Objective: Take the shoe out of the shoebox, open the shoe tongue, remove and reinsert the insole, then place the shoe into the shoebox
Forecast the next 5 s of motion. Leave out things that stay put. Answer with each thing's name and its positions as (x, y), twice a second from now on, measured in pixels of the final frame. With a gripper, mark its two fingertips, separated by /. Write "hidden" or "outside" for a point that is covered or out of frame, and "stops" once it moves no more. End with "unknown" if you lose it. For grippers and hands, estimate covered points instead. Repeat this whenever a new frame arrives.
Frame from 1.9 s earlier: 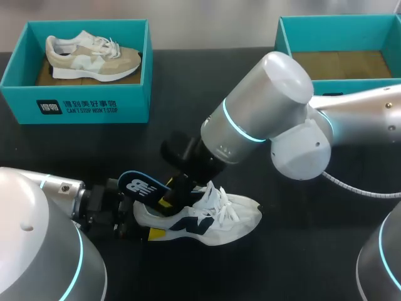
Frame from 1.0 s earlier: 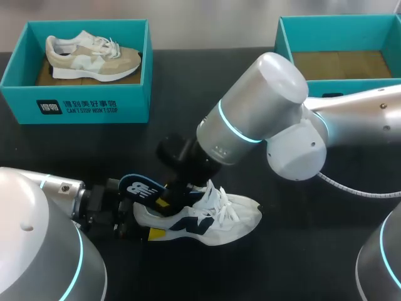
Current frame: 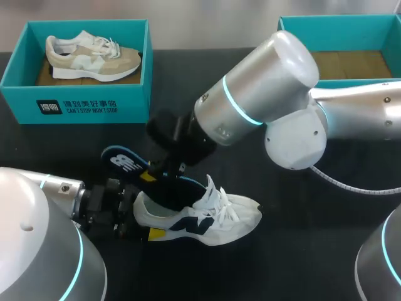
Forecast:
black and blue insole: (157, 180) (158, 170) (158, 156) (163, 124) (174, 119) (183, 103) (193, 87) (214, 72) (244, 63) (261, 61) (288, 62)
robot's right gripper: (141, 174)/(142, 173) (141, 161)/(142, 160) (140, 143)/(140, 142) (148, 112)/(148, 111) (155, 112)/(155, 110) (154, 87)/(155, 85) (177, 75)/(177, 74) (199, 51)/(200, 50) (236, 44)/(236, 43) (243, 45)/(244, 44) (286, 33)/(286, 32)

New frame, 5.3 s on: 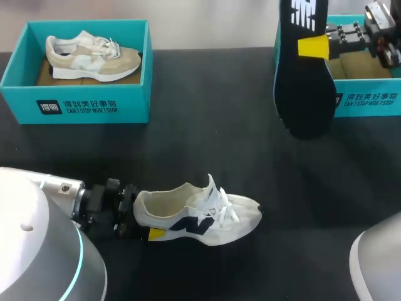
black and blue insole: (305, 64) (305, 72) (303, 84) (303, 93) stops
robot's left gripper: (168, 201)/(164, 228) (168, 201)/(164, 228) (168, 201)/(164, 228) (168, 202)/(163, 229) (164, 200)/(158, 230) (148, 201)/(143, 231) (144, 197)/(136, 230) (140, 198)/(132, 231) (128, 195)/(121, 226) (128, 187)/(126, 216) (132, 192)/(131, 226)
robot's right gripper: (297, 42)/(297, 41) (298, 49)/(298, 49) (299, 67)/(299, 66) (299, 74)/(298, 74) stops

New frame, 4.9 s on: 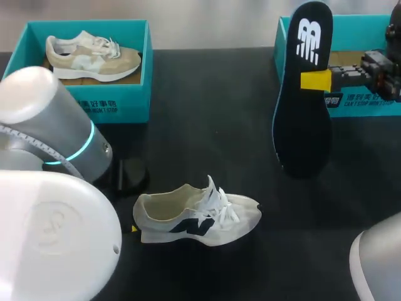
white sneaker with black logo: (197, 217) (197, 217) (197, 217) (197, 217) (197, 217) (197, 217) (197, 217) (197, 217) (197, 215) (188, 214) (178, 212)
robot's left gripper: (131, 192)/(131, 225) (135, 193)/(133, 226) (148, 169)/(146, 203) (157, 166)/(155, 198) (171, 167)/(168, 199) (180, 177)/(178, 208) (182, 186)/(181, 212) (183, 197)/(183, 201) (183, 199)/(183, 200) (185, 192)/(185, 193) (176, 187)/(175, 189)

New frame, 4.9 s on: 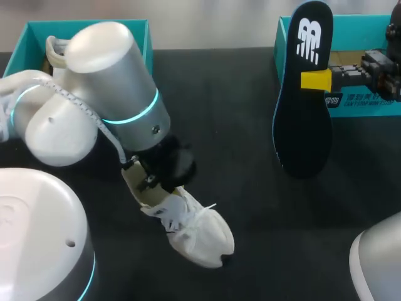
white sneaker with black logo: (179, 213) (176, 210) (173, 209) (176, 207) (188, 211) (196, 213) (200, 215) stops
robot's left gripper: (178, 188)/(177, 189) (179, 182)/(178, 183) (178, 181)/(176, 182) (186, 184)/(184, 184) (201, 190)/(200, 190) (208, 195)/(206, 196) (208, 199)/(206, 199) (214, 199)/(210, 200) (232, 192)/(204, 195) (231, 167)/(198, 177) (215, 131)/(189, 150)

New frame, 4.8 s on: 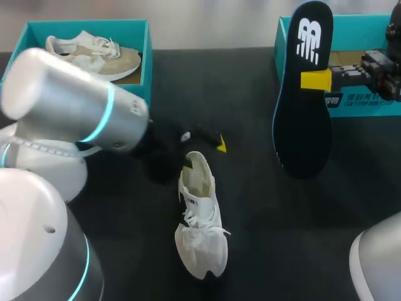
black and blue insole: (304, 94) (304, 94) (304, 94) (298, 91) (285, 85) (271, 78) (261, 70) (237, 79) (230, 84) (222, 87) (214, 87)
robot's left gripper: (222, 145)/(192, 161) (202, 108)/(183, 133) (189, 88)/(180, 115) (174, 76)/(173, 104) (173, 74)/(172, 103) (173, 74)/(172, 103) (173, 74)/(172, 102) (173, 74)/(172, 103) (173, 74)/(172, 103) (173, 76)/(173, 102) (177, 73)/(177, 100)
robot's right gripper: (300, 75)/(300, 75) (300, 75)/(300, 75) (300, 75)/(300, 75) (300, 75)/(300, 75) (293, 81)/(293, 81) (265, 53)/(265, 53) (254, 42)/(254, 43) (233, 50)/(232, 51) (231, 52)/(231, 53) (217, 58)/(217, 59) (210, 57)/(210, 58)

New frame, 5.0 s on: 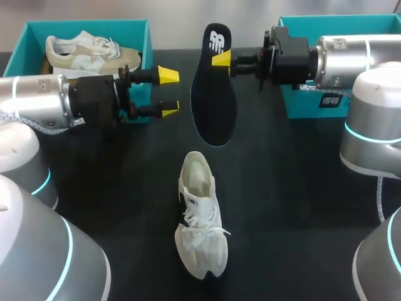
black and blue insole: (214, 87) (199, 94) (195, 95) (192, 96) (193, 93) (184, 96) (167, 99) (160, 99) (163, 95) (161, 90) (164, 98)
robot's left gripper: (177, 73)/(177, 100) (183, 77)/(180, 104) (185, 85)/(183, 103) (190, 86)/(189, 96) (192, 90)/(192, 92) (185, 89)/(185, 91) (163, 92)/(163, 95) (158, 92)/(158, 94) (161, 89)/(161, 92) (160, 85)/(160, 87) (163, 93)/(162, 94)
robot's right gripper: (210, 57)/(210, 58) (194, 64)/(195, 66) (188, 67)/(188, 68) (187, 67)/(188, 68) (187, 67)/(188, 68) (192, 56)/(195, 79) (204, 59)/(209, 92) stops

